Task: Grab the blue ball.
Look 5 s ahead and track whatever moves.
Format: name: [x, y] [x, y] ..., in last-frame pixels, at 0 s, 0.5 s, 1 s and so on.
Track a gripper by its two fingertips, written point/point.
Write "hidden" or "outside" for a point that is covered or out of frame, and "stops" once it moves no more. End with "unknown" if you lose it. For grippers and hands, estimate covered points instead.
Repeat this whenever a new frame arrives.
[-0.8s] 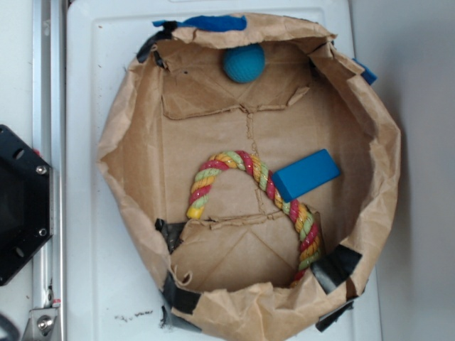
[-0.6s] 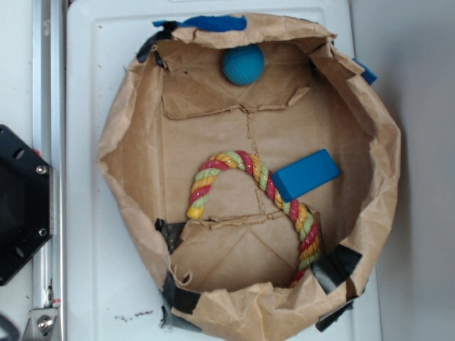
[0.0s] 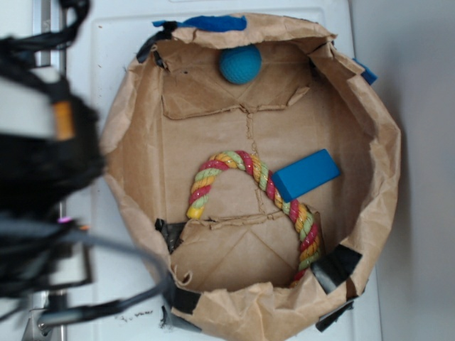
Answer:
robot's right gripper: [100, 127]/[114, 234] [216, 123]/[254, 210] [224, 125]/[289, 195] [240, 123]/[311, 182] [268, 112]/[335, 154] [226, 110]/[293, 157] [221, 111]/[287, 158] [220, 128]/[285, 159] [206, 126]/[270, 141] [222, 102]/[286, 114] [214, 100]/[276, 112]

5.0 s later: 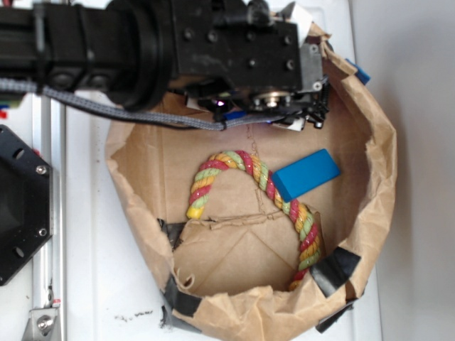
robot's right gripper: [214, 100]/[276, 112] [198, 92]/[262, 96] [196, 94]/[259, 89] [197, 94]/[260, 90] [203, 90]/[262, 86] [215, 87]/[265, 81] [232, 89]/[257, 85] [237, 87]/[253, 85] [247, 91]/[264, 92] [253, 109]/[269, 119] [235, 124]/[250, 139]

